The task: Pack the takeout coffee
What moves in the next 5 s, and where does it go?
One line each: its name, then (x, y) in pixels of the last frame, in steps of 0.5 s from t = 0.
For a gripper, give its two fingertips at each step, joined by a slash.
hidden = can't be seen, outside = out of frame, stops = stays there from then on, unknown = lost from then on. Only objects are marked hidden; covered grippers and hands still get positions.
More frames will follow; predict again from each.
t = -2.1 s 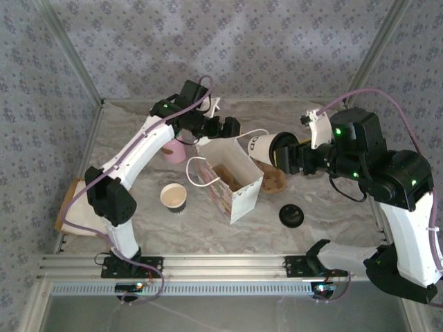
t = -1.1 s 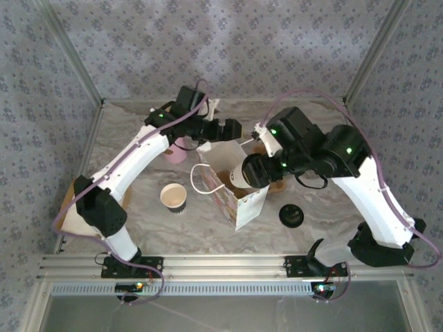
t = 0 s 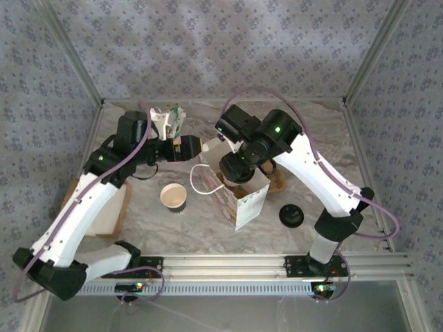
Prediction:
white coffee cup with black lid: (237, 176) (239, 180) (240, 183) (241, 187) (243, 190) (244, 193) stops
robot's left gripper: (181, 146)/(201, 144) (176, 156)/(197, 154) (175, 161)/(195, 158) (173, 164)/(193, 161) (173, 168)/(193, 165) (175, 171)/(195, 169) (176, 173)/(196, 171) (180, 177)/(198, 177) (186, 179)/(197, 178) stops
robot's right gripper: (230, 171)/(248, 160) (231, 179)/(248, 167) (232, 183)/(248, 171) (233, 188)/(249, 176) (234, 194)/(250, 182) (238, 198)/(252, 186) (237, 200)/(251, 189) (237, 199)/(252, 188) stops

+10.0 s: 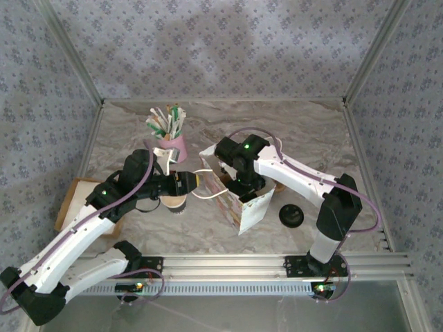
robot's left gripper: (189, 180)/(198, 179) (189, 180)/(199, 180) (188, 180)/(200, 179) (179, 166)/(199, 167) (185, 160)/(206, 165) (191, 160)/(212, 165) (192, 159)/(214, 165) stops

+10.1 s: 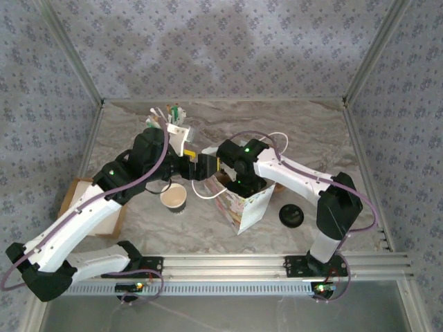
robot's left gripper: (196, 155)/(218, 161) (194, 154)/(216, 159) (189, 156)/(213, 160) (189, 157)/(212, 161) (189, 159)/(213, 162) (190, 162)/(213, 165) (192, 164)/(214, 167) (192, 165)/(215, 167) (194, 165)/(215, 168) stops

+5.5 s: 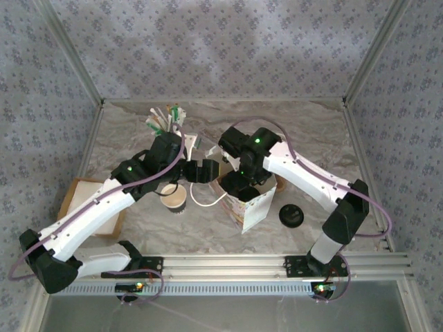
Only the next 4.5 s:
robot's left gripper: (197, 165)/(217, 168) (196, 165)/(217, 167) (191, 162)/(213, 165) (187, 161)/(210, 164) (180, 157)/(203, 161) (167, 157)/(190, 161) (147, 167)/(168, 168) (148, 166)/(172, 165) (160, 153)/(187, 152) (161, 148)/(186, 145)
robot's right gripper: (232, 195)/(254, 181) (232, 193)/(255, 179) (234, 190)/(257, 177) (235, 187)/(259, 173) (242, 179)/(265, 165) (258, 177)/(281, 163) (283, 177)/(309, 162) (272, 167)/(301, 154) (269, 149)/(297, 141) (274, 135)/(300, 134)

